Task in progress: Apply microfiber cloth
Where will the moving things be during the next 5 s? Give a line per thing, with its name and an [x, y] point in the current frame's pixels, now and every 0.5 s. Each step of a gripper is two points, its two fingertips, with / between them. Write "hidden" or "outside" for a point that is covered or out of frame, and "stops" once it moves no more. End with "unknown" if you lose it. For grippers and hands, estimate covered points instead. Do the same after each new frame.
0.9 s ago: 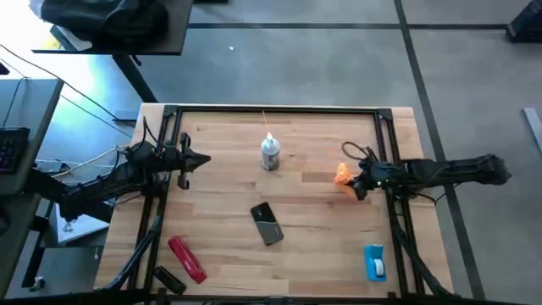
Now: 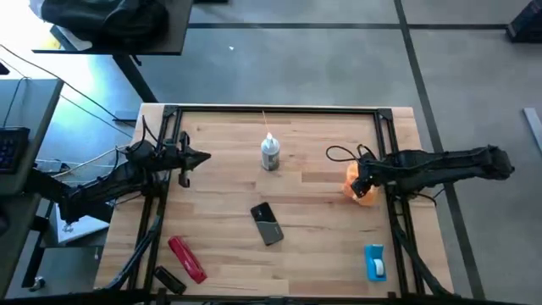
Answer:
left gripper: [211, 156]/[211, 154] [209, 154]/[209, 153] [208, 153]/[208, 152] [209, 152]/[209, 150] [210, 154]/[210, 151] [212, 160]/[212, 158] [212, 171]/[212, 169] [211, 178]/[211, 176] [212, 173]/[212, 171] stops
right gripper: [352, 184]/[352, 186] [343, 166]/[340, 173] [338, 154]/[335, 163] [339, 160]/[338, 166] [338, 172]/[338, 174] [340, 170]/[340, 172] stops

